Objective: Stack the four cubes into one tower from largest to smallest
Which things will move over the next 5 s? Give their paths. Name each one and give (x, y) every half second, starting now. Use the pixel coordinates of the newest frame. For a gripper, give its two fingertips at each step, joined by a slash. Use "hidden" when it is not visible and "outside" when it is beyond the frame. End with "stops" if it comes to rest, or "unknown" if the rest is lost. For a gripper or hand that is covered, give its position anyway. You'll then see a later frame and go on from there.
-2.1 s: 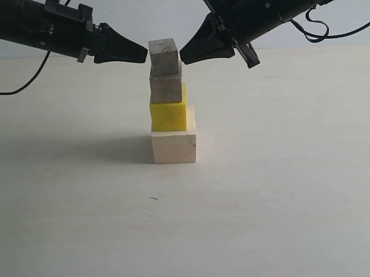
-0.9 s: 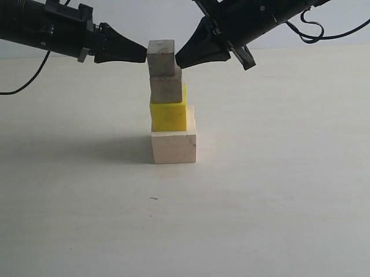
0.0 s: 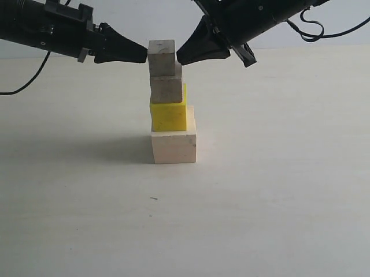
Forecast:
robot's left gripper: (149, 57)/(149, 57) (150, 57)/(150, 57) (150, 57)/(150, 57) (148, 57)/(149, 57) (145, 50)/(145, 49) (137, 50)/(138, 50) (146, 56)/(146, 56) (152, 60)/(152, 60) (153, 61)/(154, 60) (153, 61)/(153, 60) (138, 53)/(138, 52)
robot's right gripper: (178, 60)/(178, 61) (196, 37)/(196, 37) (196, 37)/(196, 37) (196, 37)/(196, 38) (197, 38)/(197, 38) (197, 39)/(197, 39) (197, 39)/(197, 39) (197, 39)/(197, 39) (197, 39)/(197, 39) (197, 39)/(197, 39) (200, 39)/(201, 39)

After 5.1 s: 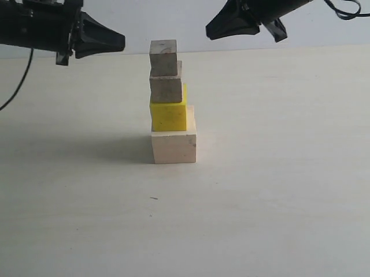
robot's left gripper: (126, 43)/(126, 42) (69, 19)/(69, 19) outside outside outside outside outside outside outside outside outside
robot's right gripper: (210, 33)/(210, 33) outside outside outside stops

